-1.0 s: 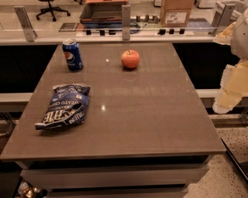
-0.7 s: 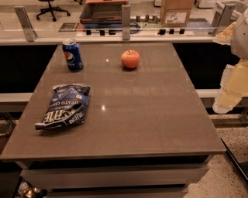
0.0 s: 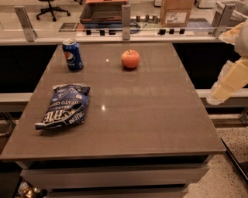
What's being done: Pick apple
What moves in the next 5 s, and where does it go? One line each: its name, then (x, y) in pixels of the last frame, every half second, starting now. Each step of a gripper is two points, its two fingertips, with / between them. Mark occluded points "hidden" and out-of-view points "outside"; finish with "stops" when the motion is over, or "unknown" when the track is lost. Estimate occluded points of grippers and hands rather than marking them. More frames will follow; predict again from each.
robot gripper: (211, 101)/(220, 38) (198, 88)/(221, 34) (184, 77)/(215, 31) (170, 69)/(201, 30) (159, 66)/(189, 31) (151, 64)/(181, 34) (146, 64)/(175, 36) (141, 65)/(169, 38) (137, 67)/(163, 41) (130, 67)/(155, 43) (123, 66)/(146, 44)

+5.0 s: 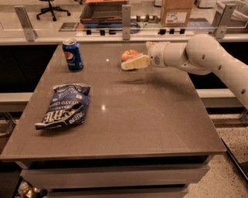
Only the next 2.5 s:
red apple: (130, 59) (130, 59) (128, 60) (127, 60) (126, 60) (127, 51)
robot gripper: (123, 66)/(146, 44) (119, 65)/(137, 47) (119, 62)/(130, 50) (118, 62)/(128, 50) (117, 61)/(126, 50) (118, 52)/(127, 40)

